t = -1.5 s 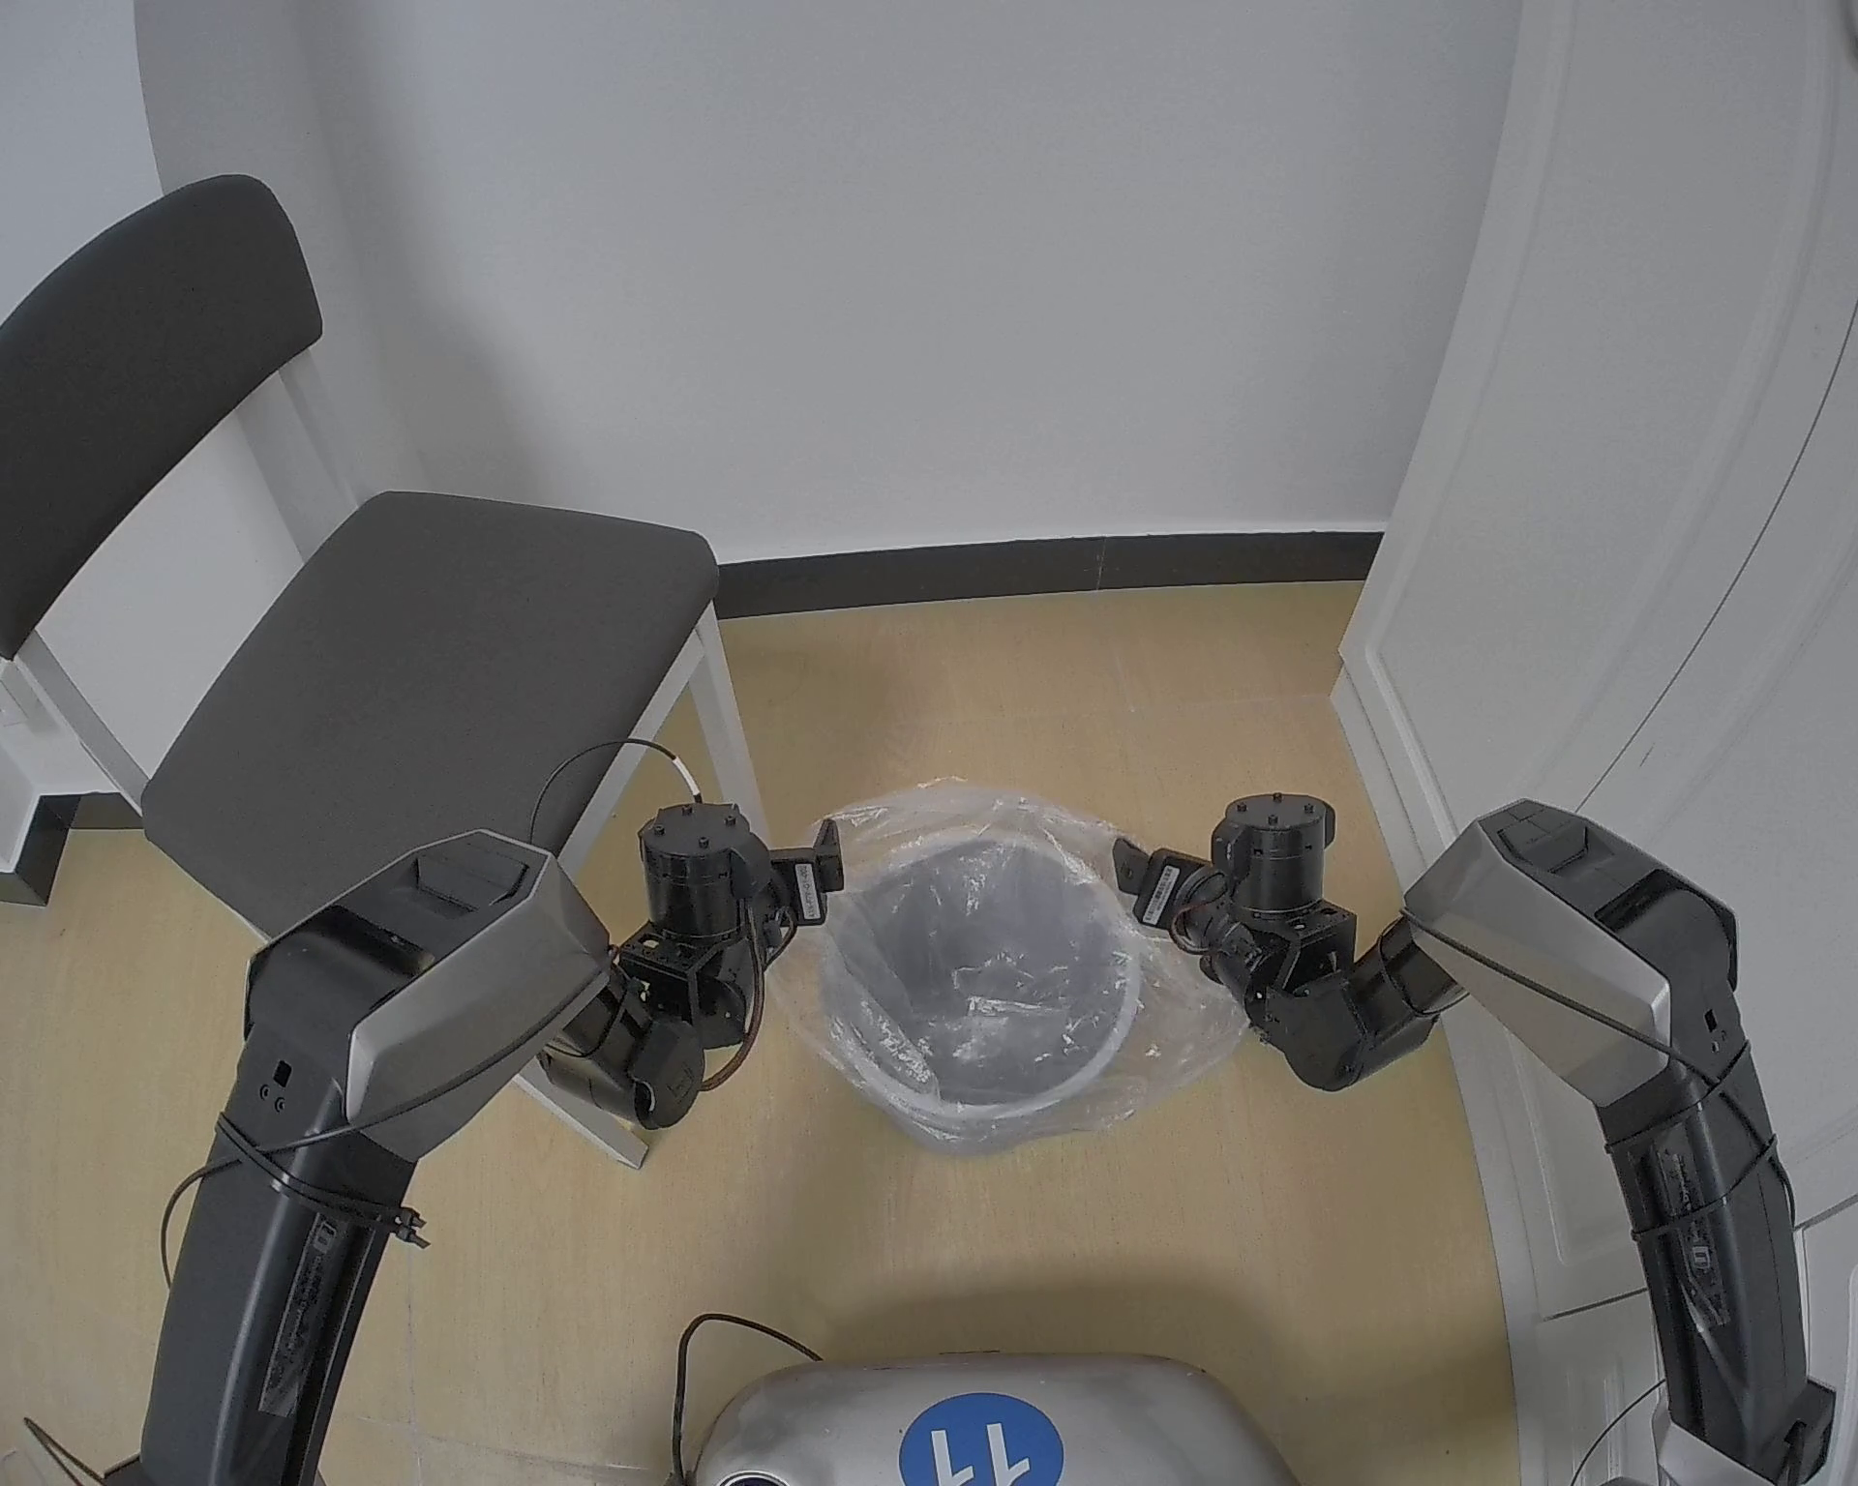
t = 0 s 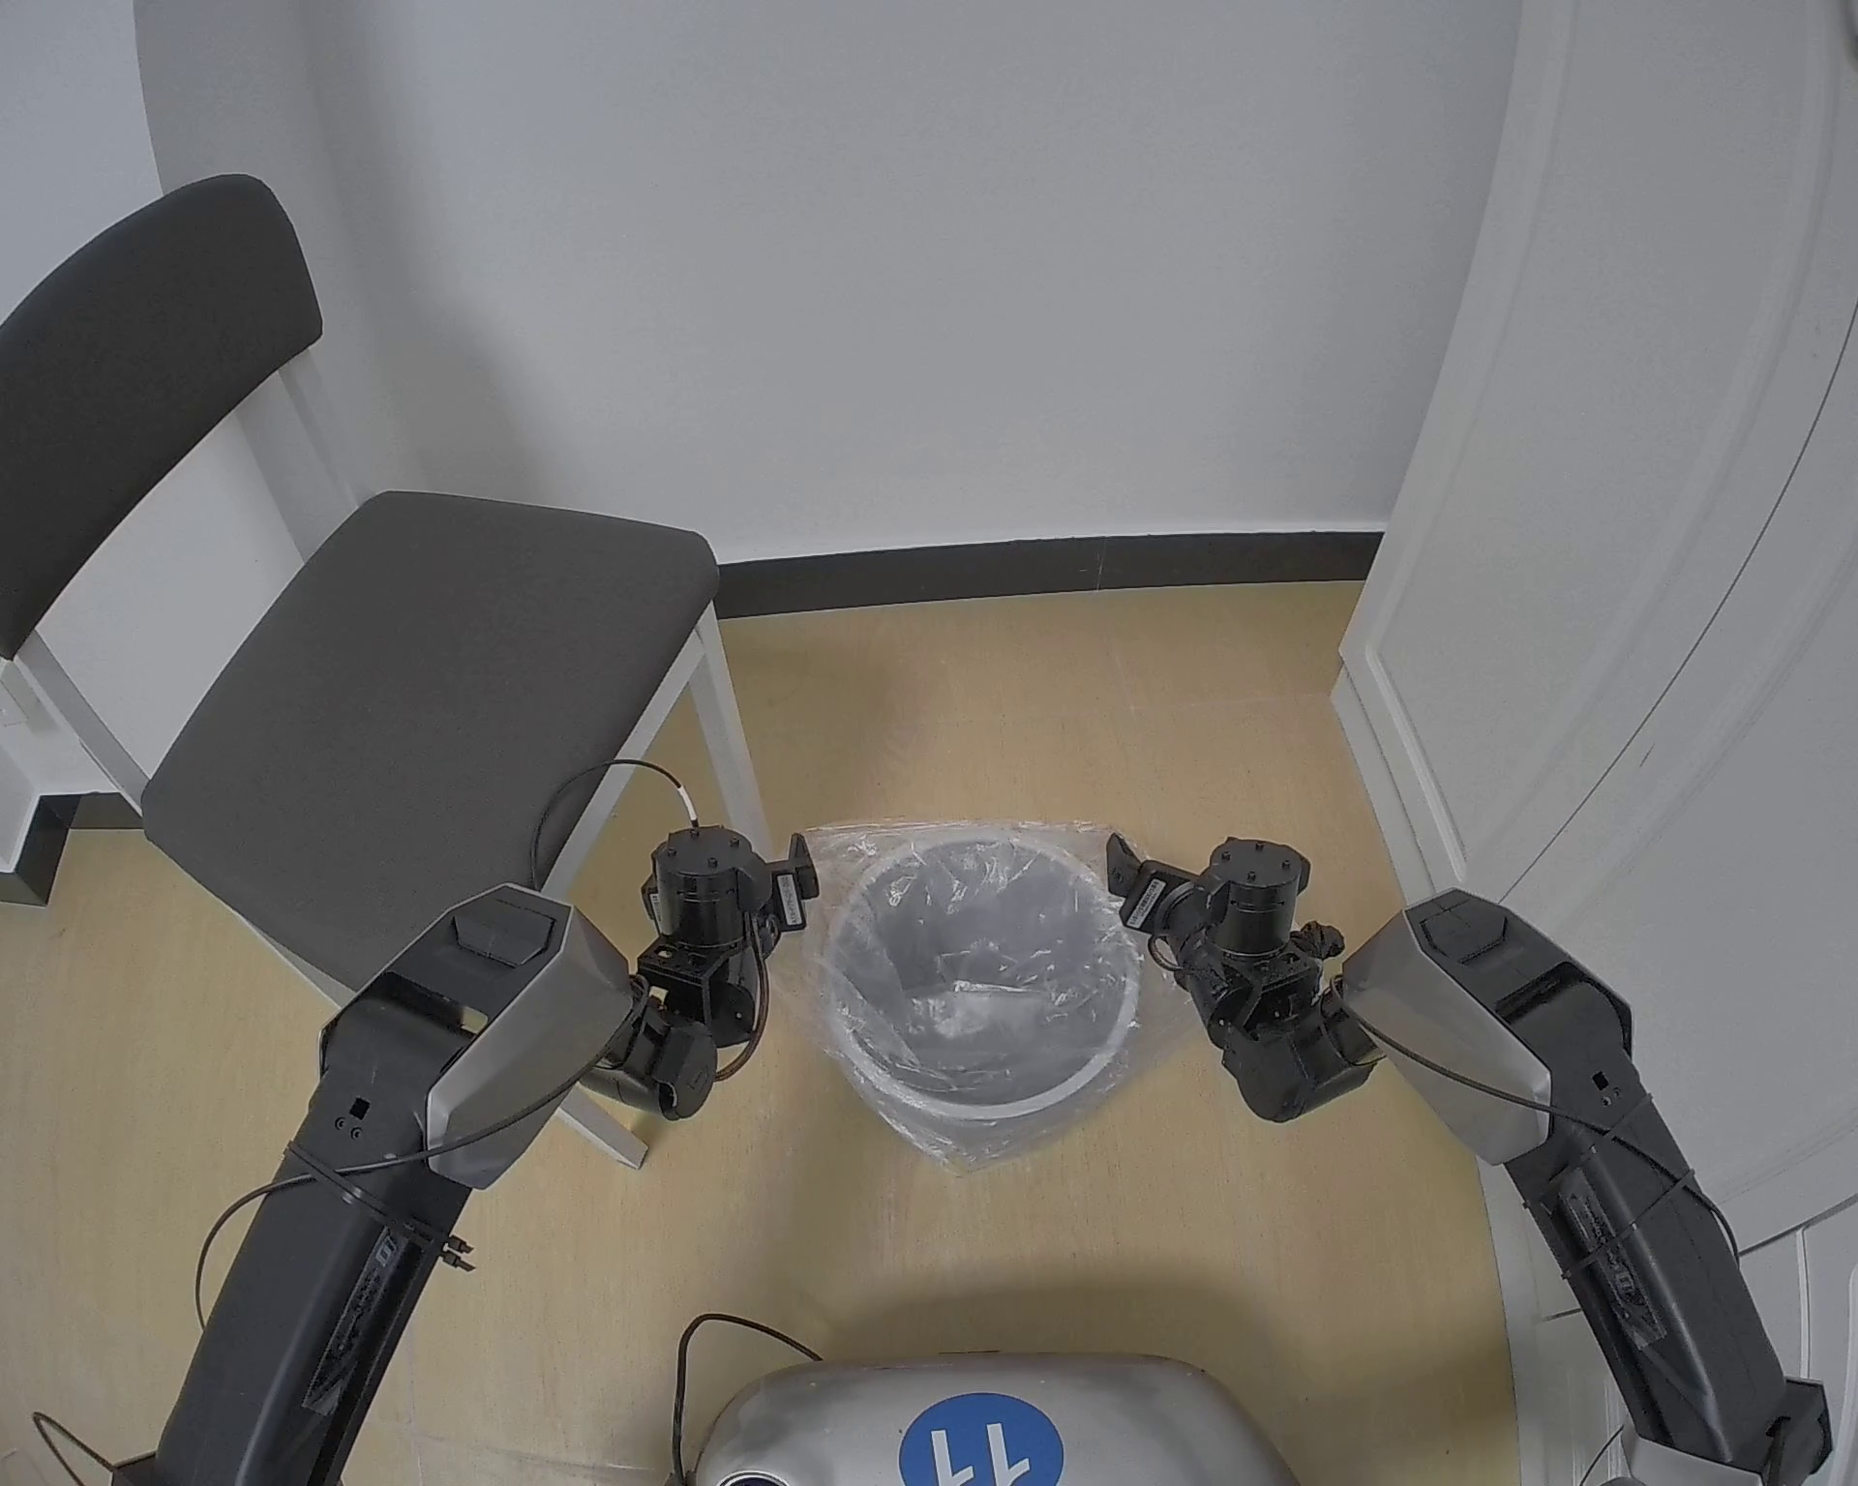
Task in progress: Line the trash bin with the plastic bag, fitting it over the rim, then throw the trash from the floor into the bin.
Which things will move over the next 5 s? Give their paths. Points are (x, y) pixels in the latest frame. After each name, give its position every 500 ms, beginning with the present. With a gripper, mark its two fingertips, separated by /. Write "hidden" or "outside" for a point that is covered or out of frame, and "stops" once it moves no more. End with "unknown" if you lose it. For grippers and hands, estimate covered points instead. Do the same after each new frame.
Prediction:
clear plastic bag: (981, 978) (985, 990) (988, 1002) (996, 1007) (996, 1010) (993, 1010) (988, 1011) stops
robot's left gripper: (678, 865)/(792, 849) (661, 924)/(776, 916) (644, 955)/(763, 955) (639, 949)/(760, 951) (657, 961)/(777, 966) (678, 936)/(789, 941) (665, 968)/(770, 979) (675, 968)/(782, 971) (680, 962)/(789, 966) (686, 969)/(794, 975) (682, 971)/(791, 981)
robot's right gripper: (1120, 841)/(1217, 874) (1126, 867)/(1223, 897) (1141, 920)/(1241, 946) (1149, 905)/(1252, 931) (1132, 924)/(1240, 944) (1168, 927)/(1273, 939) (1181, 973)/(1283, 976) (1161, 1000)/(1260, 1006) (1139, 971)/(1239, 968) (1132, 1030)/(1230, 1013) (1148, 1023)/(1249, 1006)

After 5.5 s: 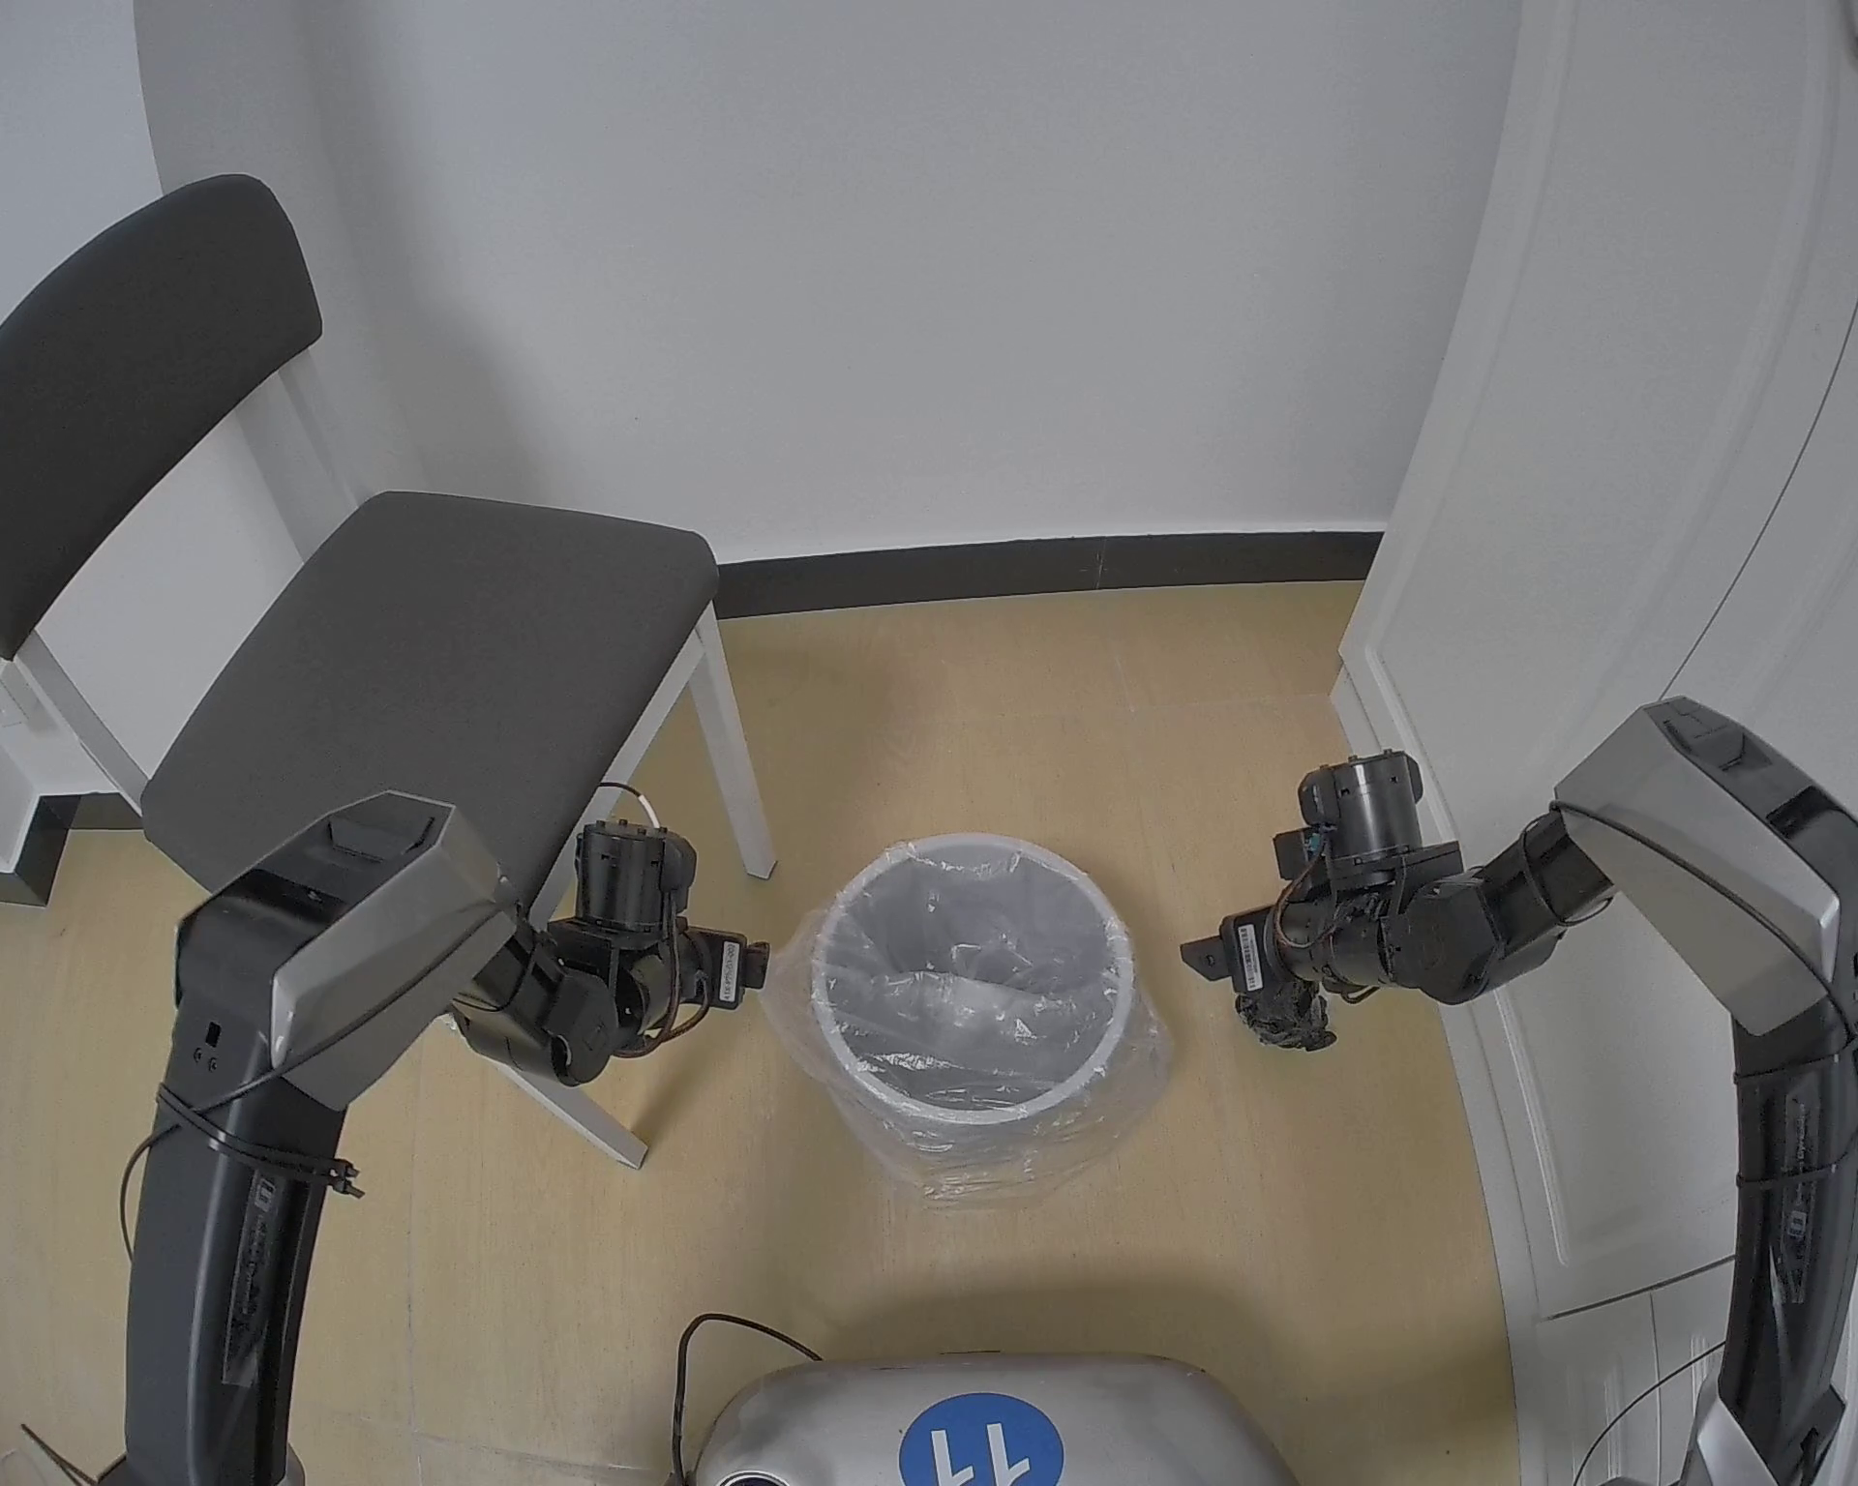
robot's left gripper: (644, 937)/(758, 955) (672, 863)/(797, 897) (670, 830)/(797, 871) (671, 828)/(798, 868) (671, 829)/(798, 869) (672, 833)/(798, 872) (675, 840)/(799, 878) (677, 845)/(800, 884) (685, 864)/(808, 904) (690, 878)/(811, 918) (691, 883)/(811, 922)
robot's right gripper: (1190, 953)/(1302, 920) (1041, 977)/(1152, 904) (980, 1029)/(1077, 948) (991, 1031)/(1050, 982) (1014, 1025)/(1019, 1021) (965, 1123)/(970, 1118) (957, 1178)/(967, 1166) (941, 1223)/(1029, 1118) (1027, 1145)/(1140, 1062) (1162, 1063)/(1269, 1006) (1142, 1000)/(1240, 948)

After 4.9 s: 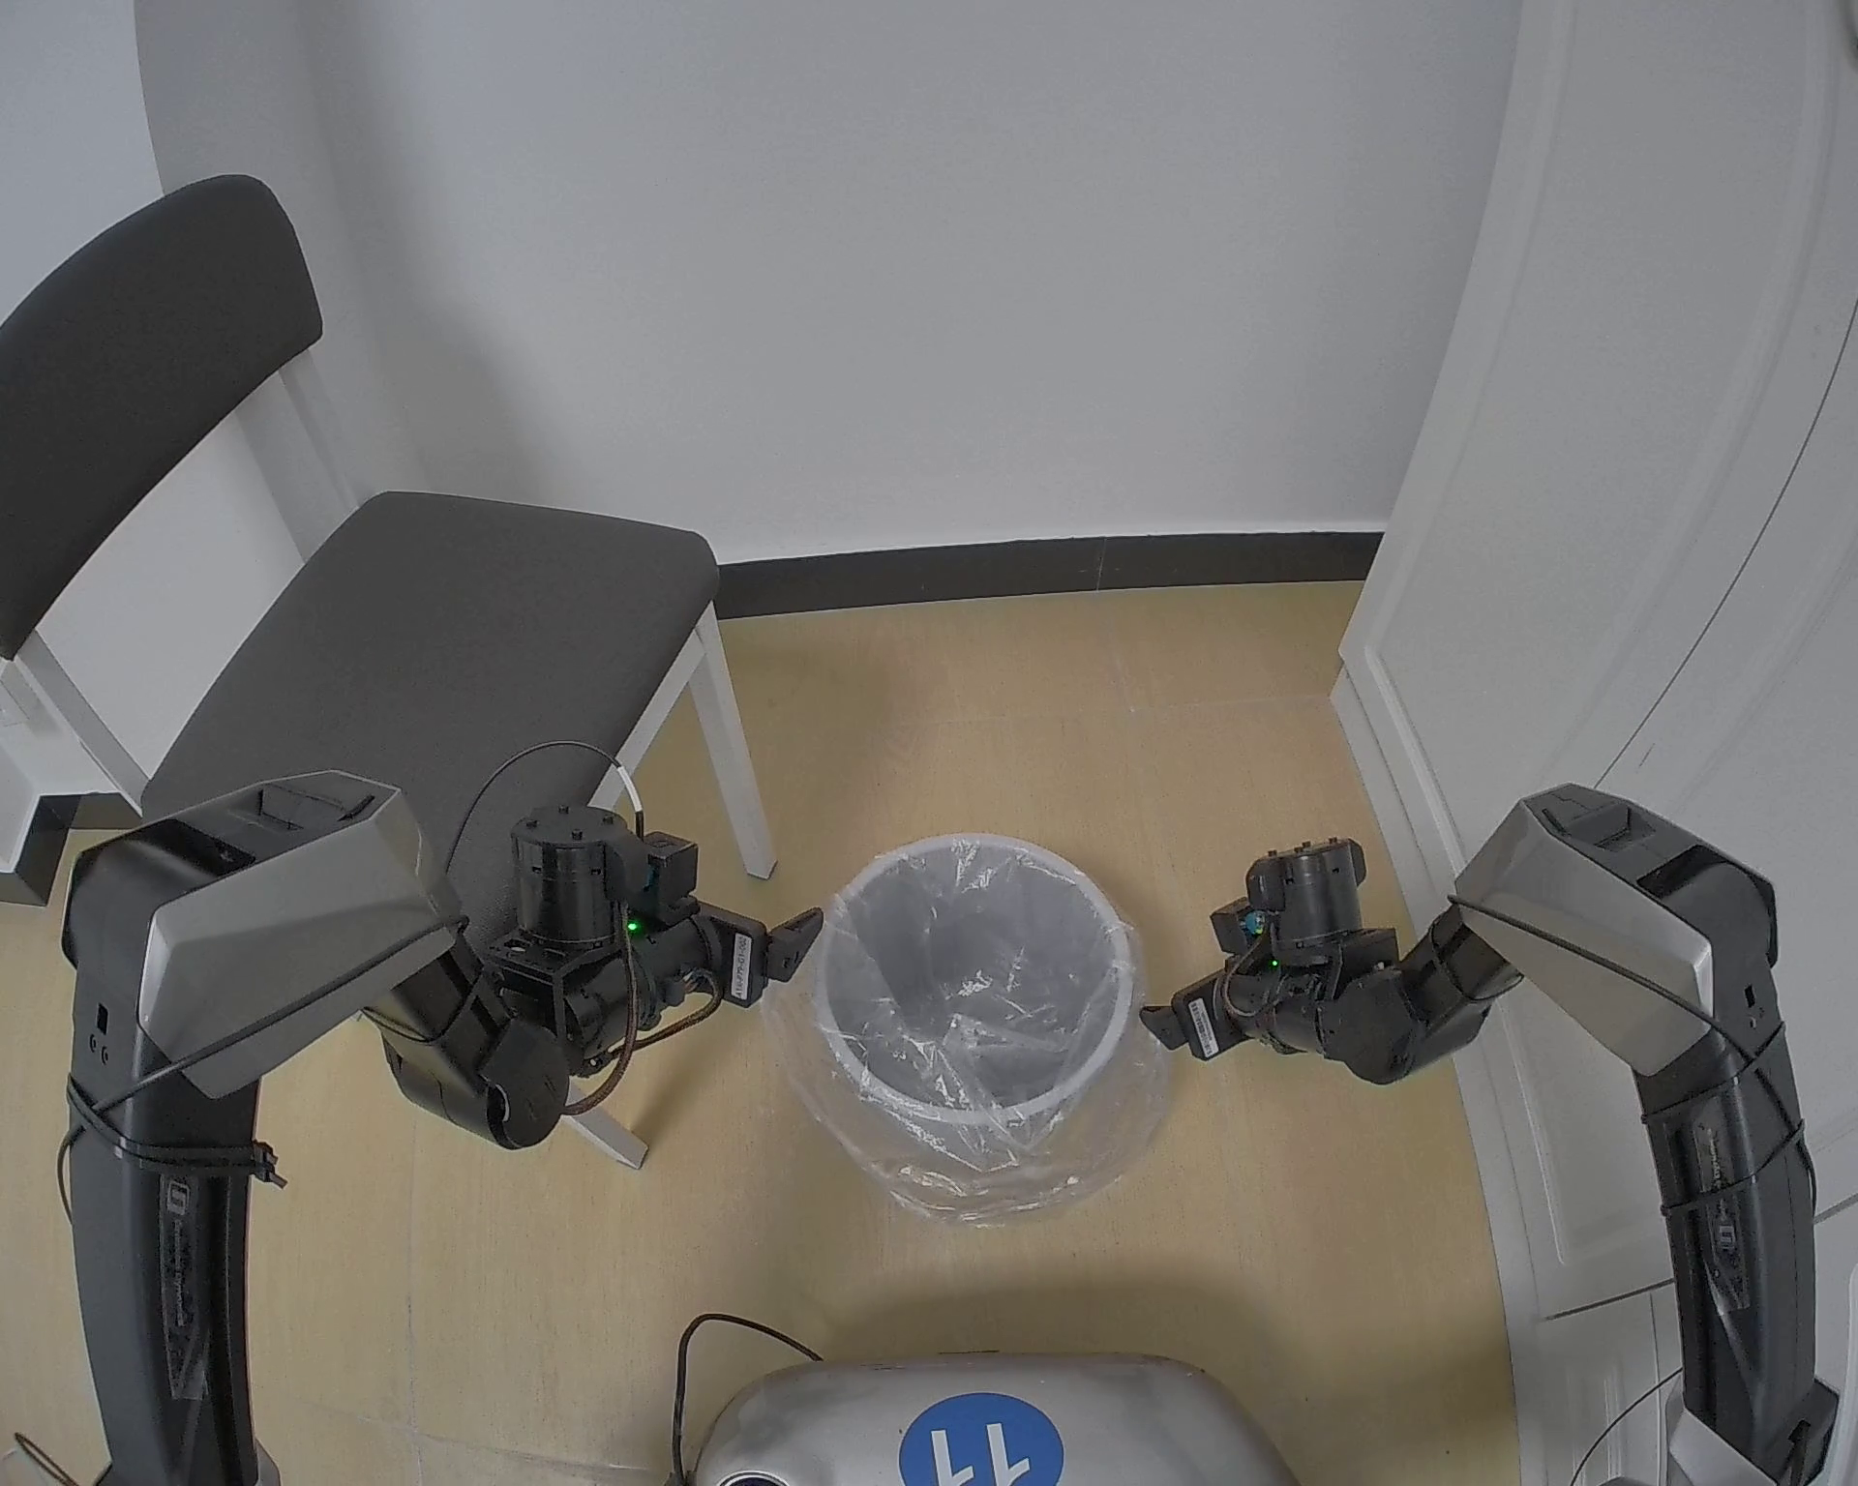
robot's left gripper: (691, 882)/(811, 921) (689, 881)/(809, 919) (694, 890)/(814, 929) (703, 911)/(824, 951) (758, 952)/(888, 995) (844, 933)/(965, 985) (834, 994)/(949, 1051) (778, 995)/(898, 1052) (741, 1018)/(862, 1080) (725, 1014)/(852, 1064) (723, 982)/(865, 1016)
robot's right gripper: (1150, 1012)/(1250, 959) (1122, 1009)/(1215, 958) (1131, 1041)/(1224, 989) (1173, 1060)/(1276, 1010) (1245, 999)/(1358, 959) (1312, 954)/(1417, 918) (1337, 931)/(1441, 895) (1342, 924)/(1446, 889) (1341, 929)/(1445, 891) (1328, 934)/(1430, 894) (1312, 914)/(1414, 885)

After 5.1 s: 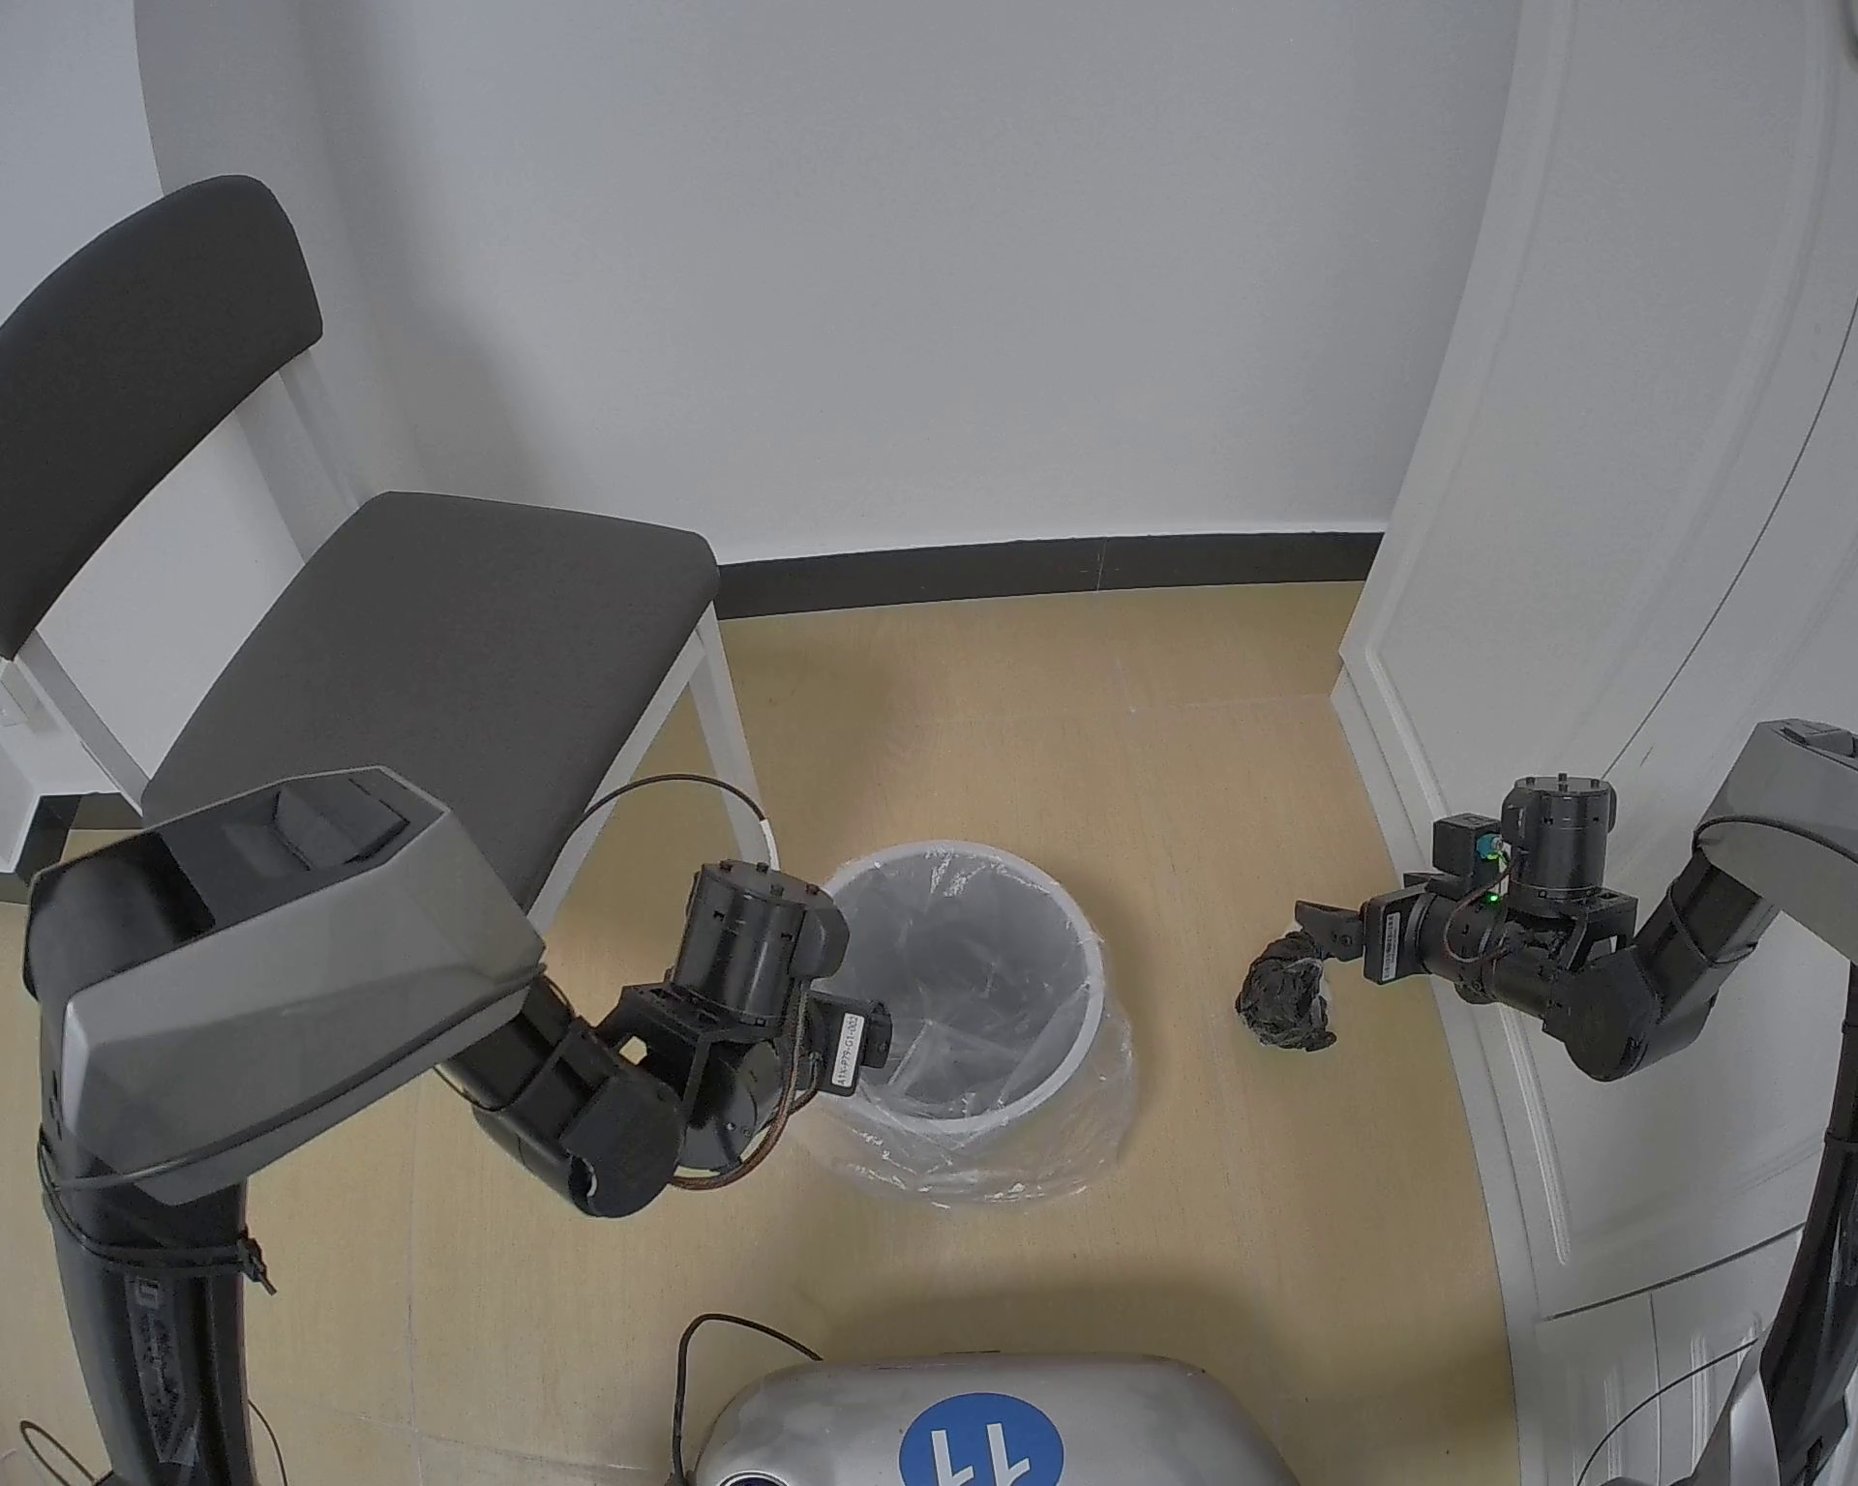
robot's left gripper: (724, 980)/(869, 1014) (705, 926)/(874, 961) (643, 887)/(834, 962) (489, 862)/(672, 918) (402, 774)/(580, 807) (408, 787)/(585, 819) (421, 811)/(597, 846) (429, 826)/(603, 861) (442, 848)/(614, 882) stops
robot's right gripper: (1304, 910)/(1407, 883) (1298, 887)/(1412, 878) (1313, 846)/(1459, 820) (1337, 942)/(1462, 903) (1285, 1015)/(1397, 998) (1283, 1002)/(1394, 987) (1185, 1049)/(1303, 1029) (1173, 1103)/(1265, 1026) (1130, 1102)/(1189, 1002) (1060, 1133)/(1115, 1028) (1070, 1068)/(1074, 1061)

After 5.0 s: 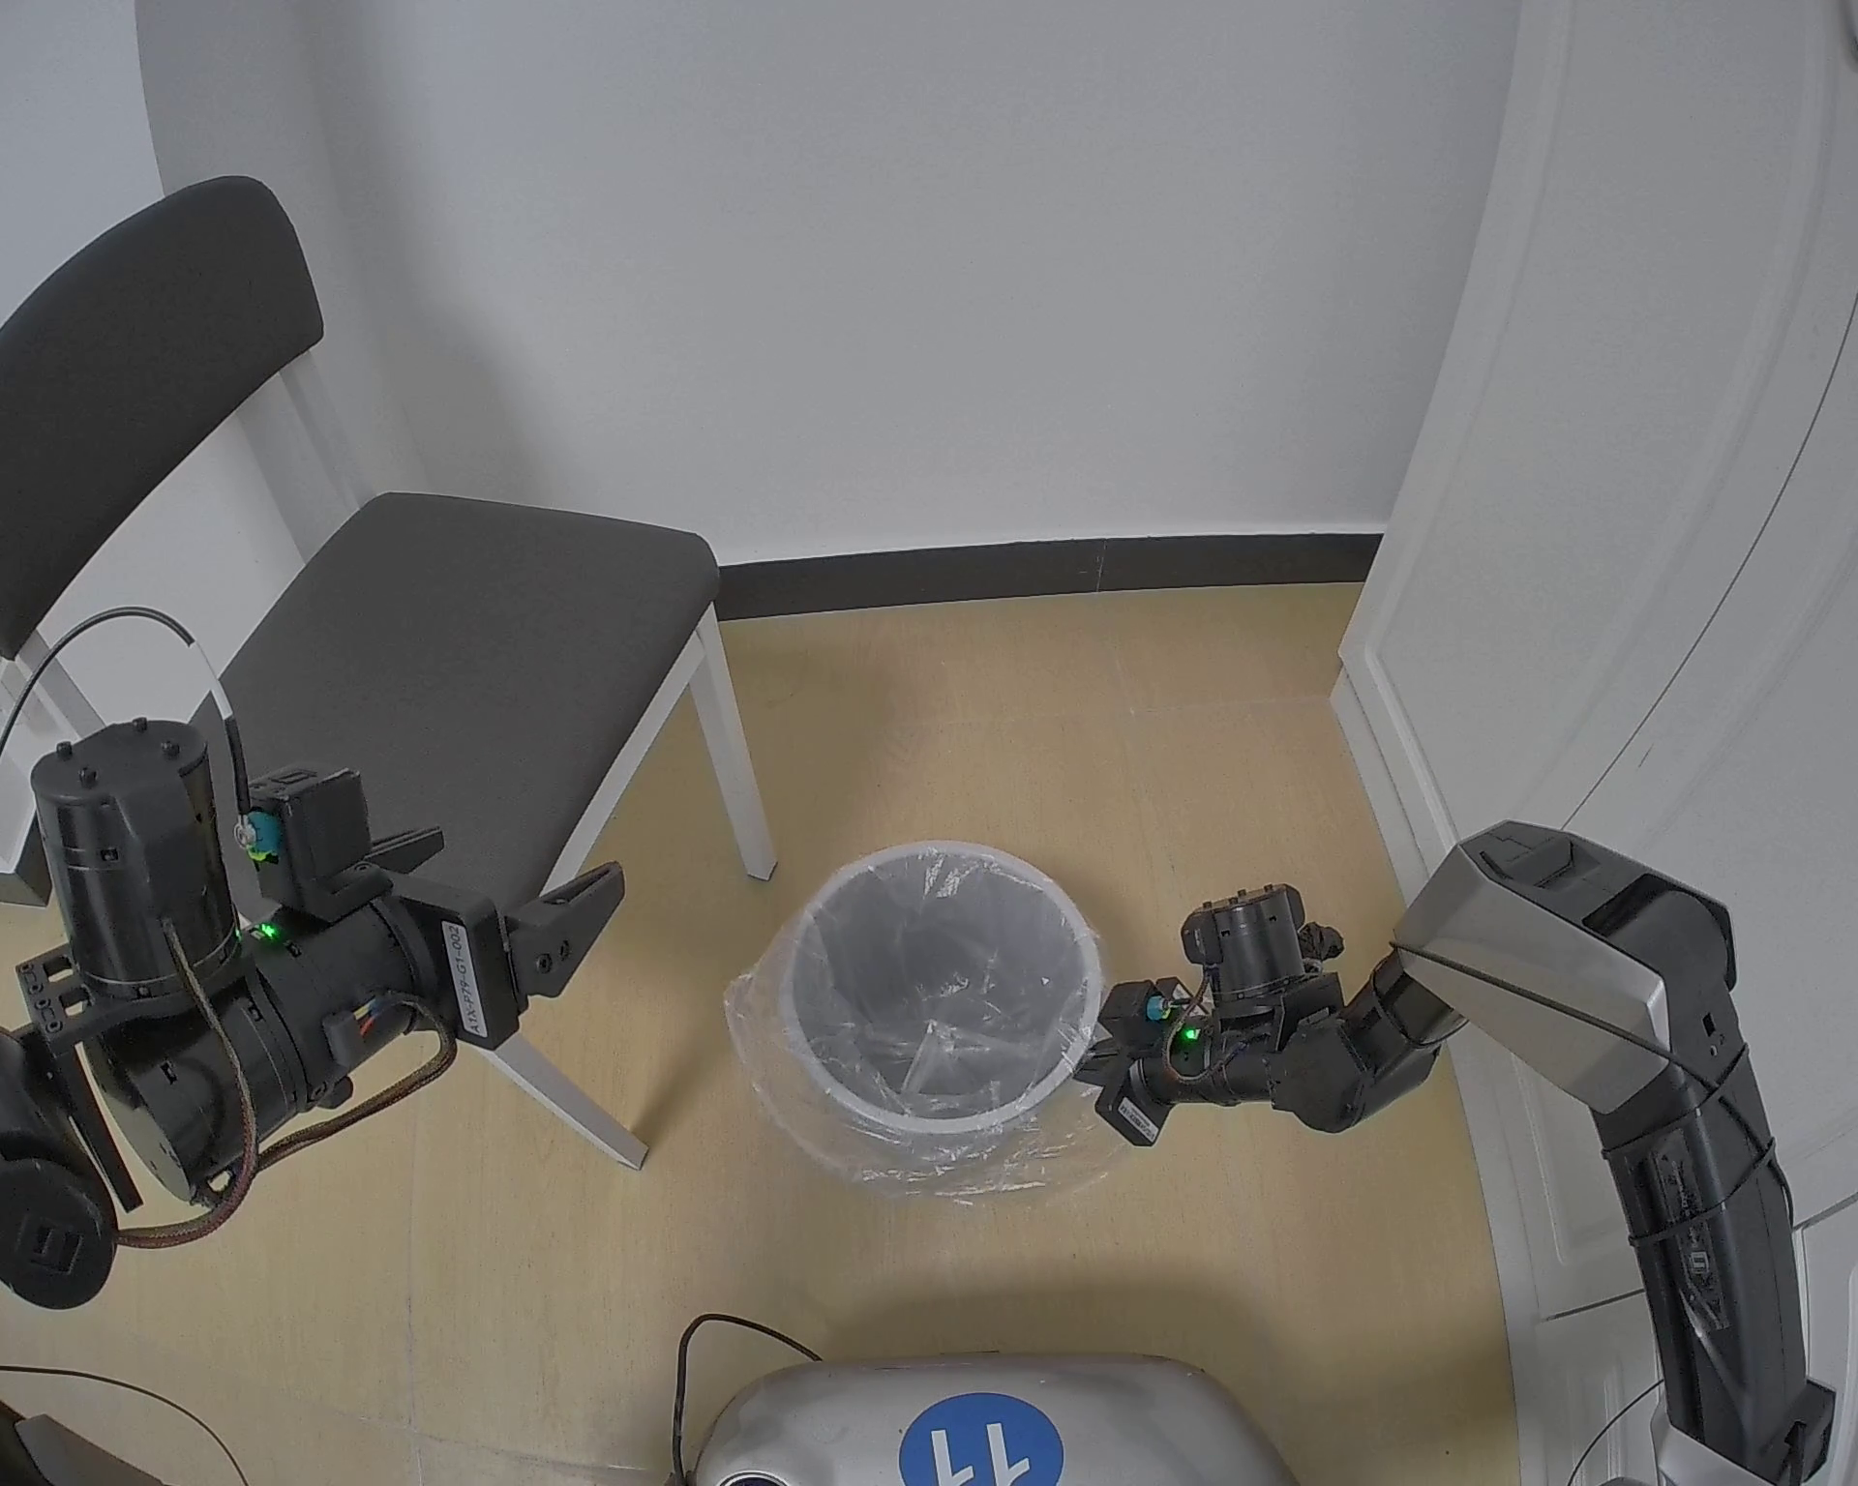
robot's right gripper: (1070, 1068)/(1074, 1061) (1110, 1050)/(1113, 1046) (1112, 1039)/(1118, 1029) (1082, 1108)/(1135, 1010) (1103, 1071)/(1160, 959) (991, 1031)/(1065, 908) (919, 1051)/(997, 939) (915, 1090)/(989, 977) (910, 1148)/(978, 1030) (920, 1144)/(988, 1030) (980, 1117)/(1051, 1010)

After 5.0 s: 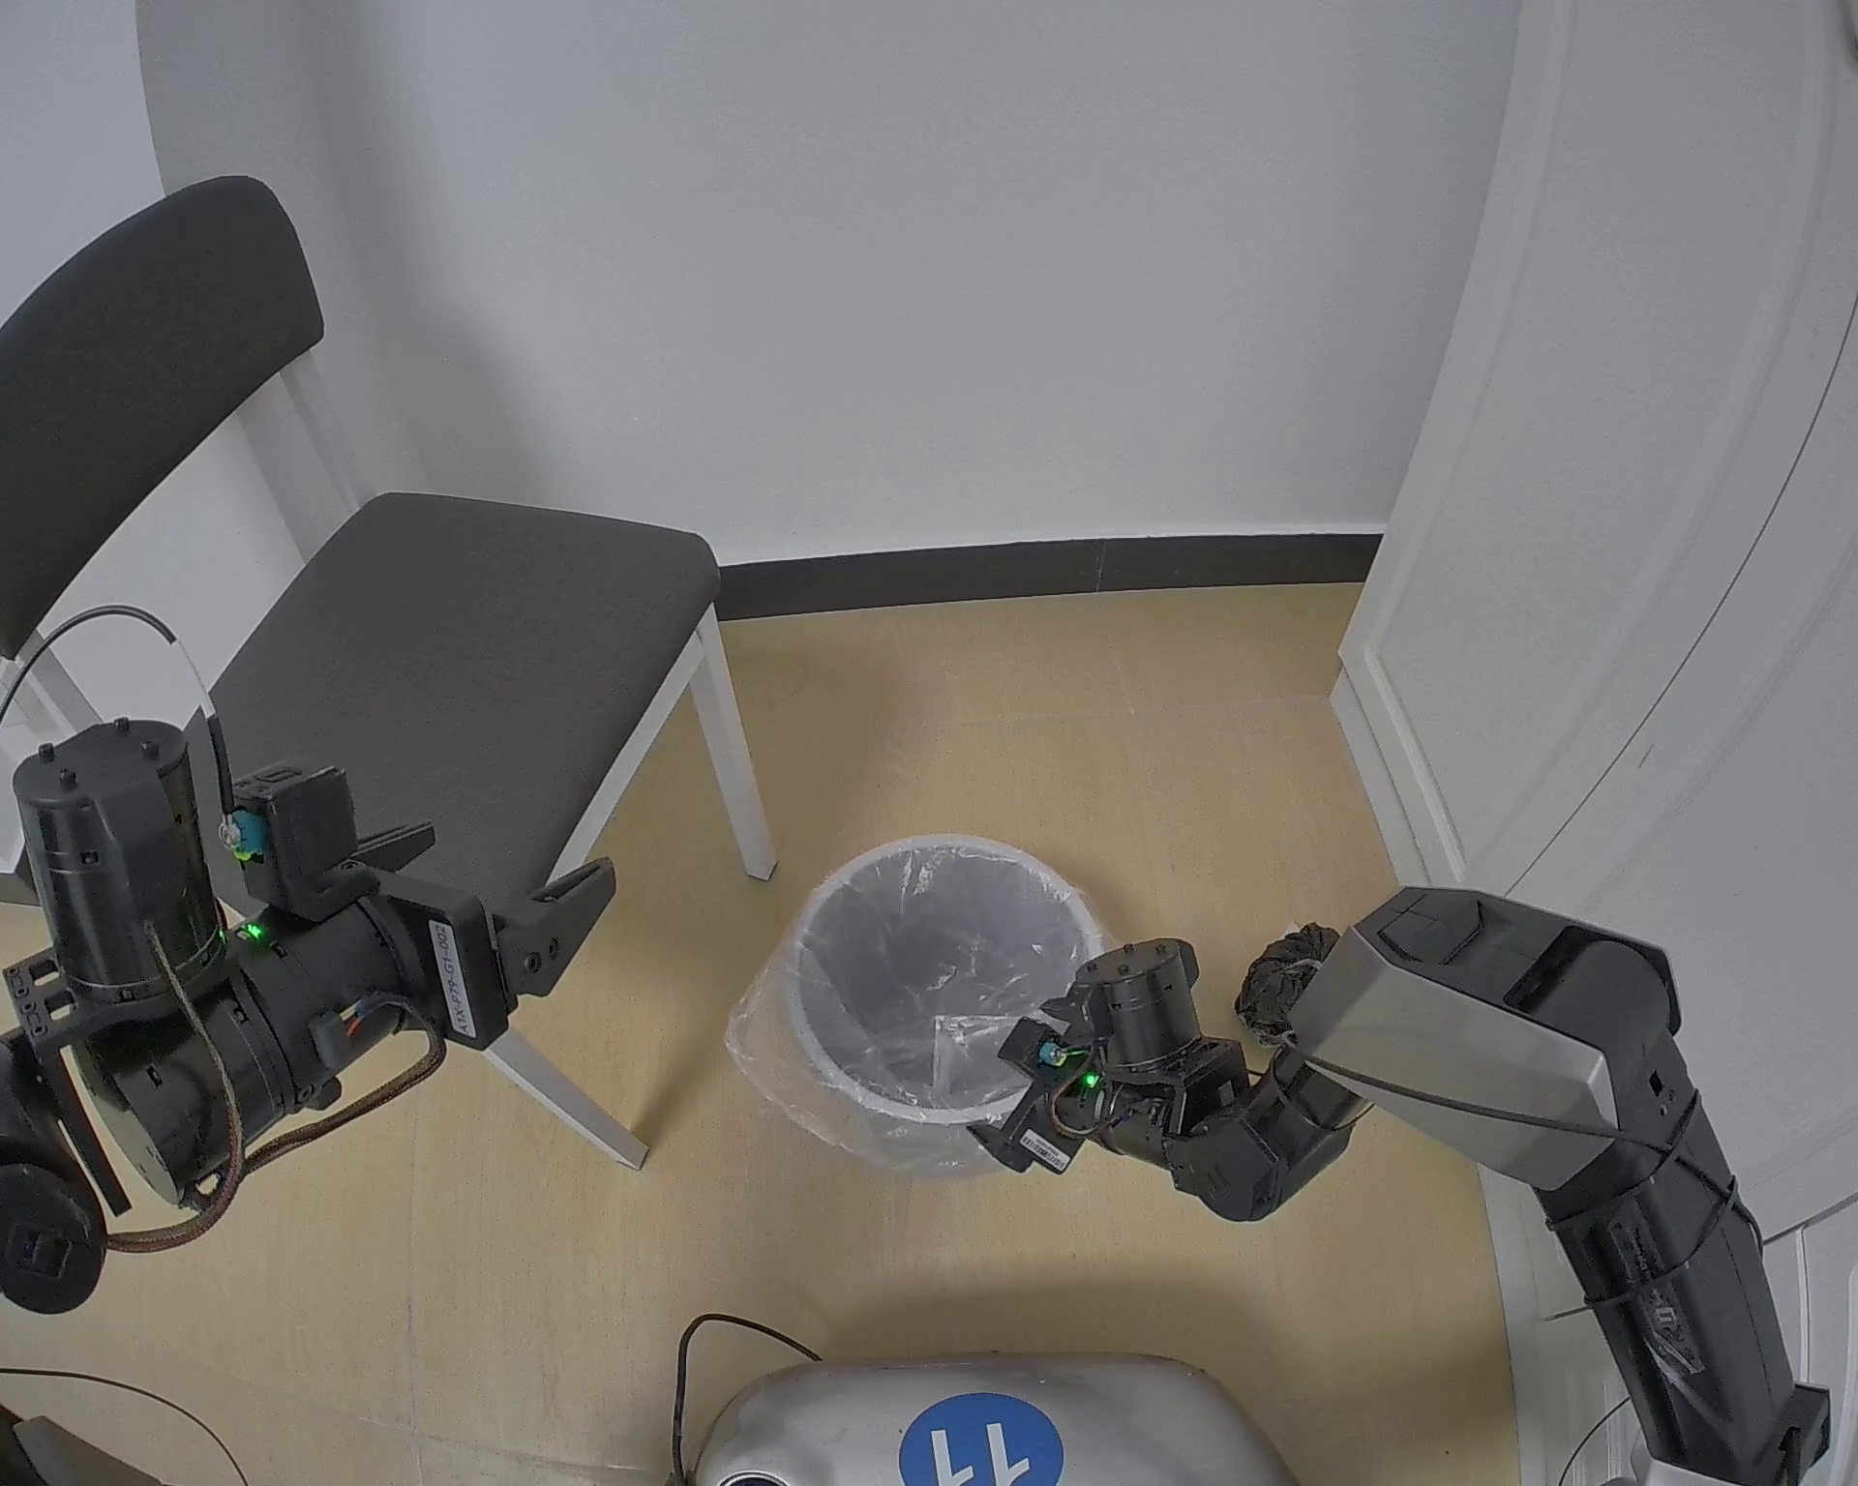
robot's left gripper: (433, 842)/(604, 877) (441, 856)/(613, 894) (453, 881)/(624, 923) (494, 937)/(669, 1002) (613, 992)/(769, 1092) (680, 972)/(771, 1038) (726, 992)/(731, 997) (733, 944)/(738, 949) (719, 938)/(723, 942) (740, 971)/(744, 975) (772, 1005)/(776, 1010)
robot's right gripper: (980, 1117)/(1051, 1010) (1025, 1105)/(1098, 1002) (984, 1138)/(1056, 1021) (1023, 1125)/(1112, 1001) (1182, 1117)/(1302, 1033) (1253, 1063)/(1376, 1003) (1263, 1043)/(1387, 984) (1278, 1026)/(1400, 972) (1280, 1028)/(1399, 976) stops

